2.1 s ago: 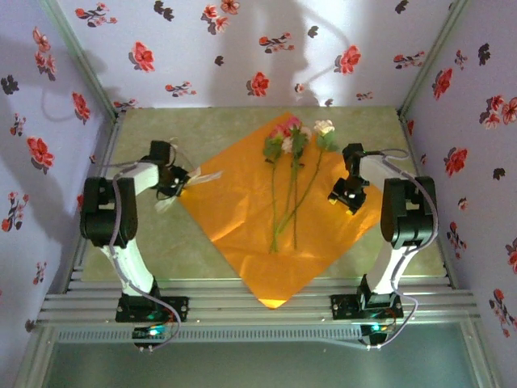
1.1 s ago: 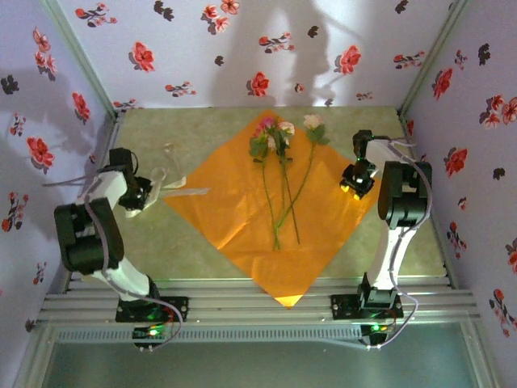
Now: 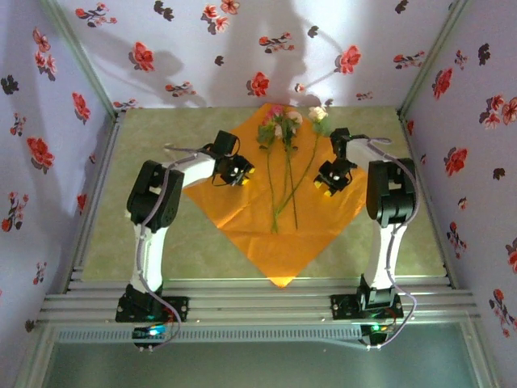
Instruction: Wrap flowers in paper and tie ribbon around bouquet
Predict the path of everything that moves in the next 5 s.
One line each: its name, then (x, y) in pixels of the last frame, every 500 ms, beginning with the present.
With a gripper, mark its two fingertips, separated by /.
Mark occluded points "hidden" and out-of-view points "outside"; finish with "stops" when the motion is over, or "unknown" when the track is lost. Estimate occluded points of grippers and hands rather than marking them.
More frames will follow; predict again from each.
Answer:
orange wrapping paper: (279, 189) (283, 184) (284, 184) (284, 179) (284, 174) (284, 171) (284, 170) (283, 169) (284, 168) (288, 168) (289, 169)
pink flower: (271, 157) (274, 151) (275, 151) (275, 151) (274, 151) (274, 151) (274, 151) (273, 150) (274, 149) stops
white rose: (307, 159) (310, 155) (310, 154) (310, 154) (310, 154) (309, 154) (309, 154) (310, 153) (312, 152) stops
robot's left gripper: (247, 178)/(251, 172) (242, 171)/(249, 163) (263, 201)/(267, 197) (263, 200)/(267, 197) (252, 196)/(265, 186) (240, 198)/(255, 198) (237, 216)/(253, 206) (218, 229)/(237, 222) (235, 223)/(249, 213) (250, 215)/(260, 207) (260, 206)/(260, 206)
robot's right gripper: (319, 188)/(325, 193) (324, 181)/(337, 190) (318, 236)/(332, 251) (308, 235)/(309, 237) (307, 219)/(308, 219) (311, 213)/(311, 214) (311, 210)/(311, 211) (312, 199)/(312, 200) (320, 197)/(320, 198) (326, 201)/(326, 201) (332, 185)/(338, 204)

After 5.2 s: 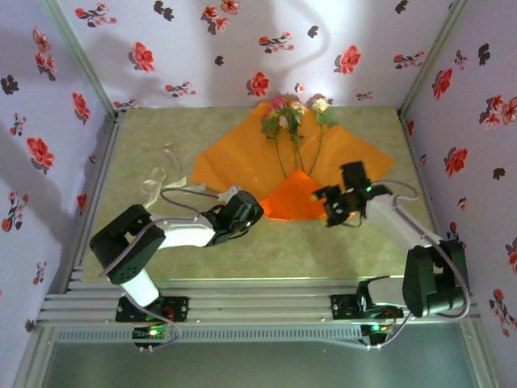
orange wrapping paper: (290, 169) (288, 168) (287, 167) (286, 167) (285, 167) (285, 167) (285, 167) (287, 167) (288, 168) (291, 168) (309, 166)
robot's left gripper: (260, 208)/(260, 208) (258, 209)/(258, 209) (255, 211)/(255, 211) (251, 209)/(251, 208) (248, 208)/(248, 208) (248, 209)/(248, 209) (248, 209)/(248, 209) (245, 211)/(248, 206) (241, 208)/(242, 207) (248, 201)/(248, 201) (270, 196)/(270, 196)
robot's right gripper: (315, 200)/(322, 217) (275, 216)/(278, 229) (269, 212)/(270, 214) (288, 213)/(289, 215) (300, 209)/(303, 217) (319, 207)/(322, 215) (333, 208)/(335, 214) (336, 213)/(337, 214) (337, 208)/(343, 218) (285, 207)/(286, 208) (272, 210)/(272, 210)

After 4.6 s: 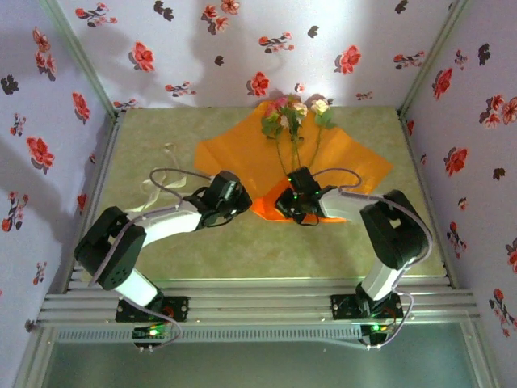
orange wrapping paper: (292, 167) (313, 166) (313, 166) (317, 169) (320, 172) stops
pink flower: (279, 150) (280, 150) (284, 150) (284, 154) (285, 156) stops
robot's left gripper: (249, 201)/(250, 200) (274, 196)/(274, 196) (285, 189)/(285, 189) (300, 210)/(300, 210) (301, 218)/(302, 218) (302, 220)/(303, 220) (295, 210)/(306, 222) (272, 208)/(287, 209) (282, 219)/(293, 218) (287, 221)/(290, 221) (285, 222)/(285, 222)
robot's right gripper: (279, 209)/(279, 209) (271, 209)/(272, 211) (288, 198)/(295, 209) (325, 200)/(330, 210) (320, 183)/(330, 199) (306, 178)/(318, 192) (317, 191)/(317, 191) (319, 195)/(319, 195) (320, 197)/(320, 197) (319, 197)/(320, 198) (320, 200)/(330, 212)

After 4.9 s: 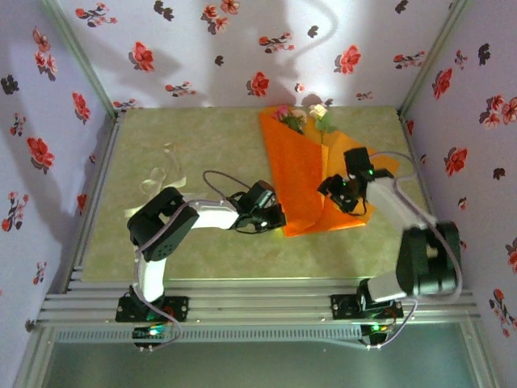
robot's left gripper: (285, 222)/(285, 222) (285, 221)/(286, 221) (285, 220)/(285, 220) (286, 218)/(286, 218) (286, 216)/(286, 216) (283, 218)/(286, 215) (279, 202)/(285, 197) (278, 200)/(283, 197) (275, 186)/(279, 183) (271, 169)/(274, 166) (267, 156)/(267, 156)
robot's right gripper: (321, 194)/(333, 204) (301, 231)/(304, 244) (293, 227)/(294, 241) (291, 224)/(291, 237) (291, 225)/(291, 228) (292, 227)/(292, 227) (292, 231)/(292, 231) stops

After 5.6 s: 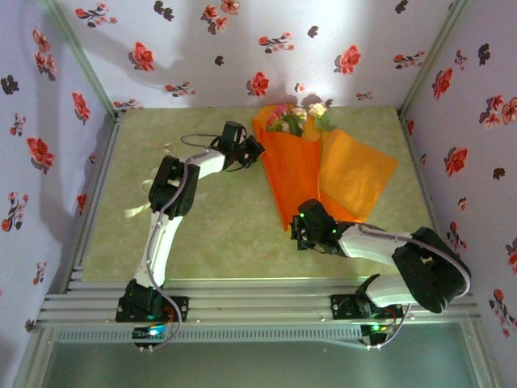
robot's left gripper: (262, 151)/(263, 150) (257, 144)/(258, 141) (250, 137)/(253, 133) (246, 133)/(247, 131) (238, 136)/(244, 127) (272, 170)/(276, 166) (309, 205)/(312, 204) (317, 216)/(318, 215) stops
robot's right gripper: (291, 230)/(291, 230) (291, 231)/(291, 232) (291, 232)/(291, 233) (290, 232)/(290, 232) (289, 229)/(289, 236) (305, 183)/(317, 203) (369, 170)/(385, 183) (365, 189)/(376, 197) (366, 195)/(379, 207) (352, 219)/(360, 231) (355, 224)/(358, 230)

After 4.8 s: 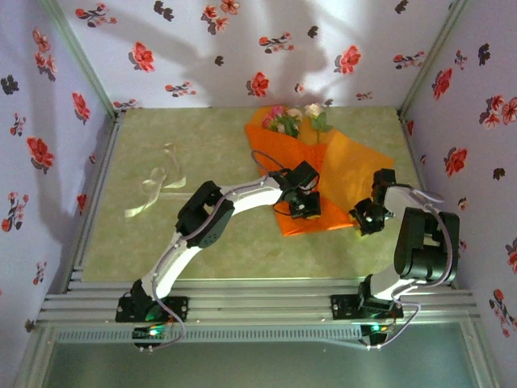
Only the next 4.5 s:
orange wrapping paper: (313, 171) (313, 171) (313, 171) (312, 170) (306, 166) (296, 161) (293, 160) (287, 161) (281, 162) (281, 164)
peach flower: (296, 157) (296, 157) (296, 157) (296, 157) (296, 156) (292, 155) (289, 154) (287, 155) stops
white rose: (314, 157) (314, 157) (314, 157) (314, 157) (312, 156) (306, 155) (303, 155) (299, 155) (296, 155) (296, 157)
robot's left gripper: (317, 215)/(318, 215) (317, 215)/(317, 215) (317, 215)/(317, 215) (317, 215)/(318, 215) (316, 215)/(316, 214) (296, 208)/(302, 205) (286, 203)/(286, 203) (269, 200)/(272, 196) (252, 167)/(262, 155) (256, 172)/(268, 163)
robot's right gripper: (352, 220)/(358, 230) (356, 227)/(357, 229) (353, 211)/(363, 224) (356, 215)/(358, 217) (344, 194)/(344, 195) (325, 191)/(326, 191) (308, 186)/(309, 186) (279, 189)/(280, 189) (269, 194)/(269, 194) (272, 199)/(272, 199)

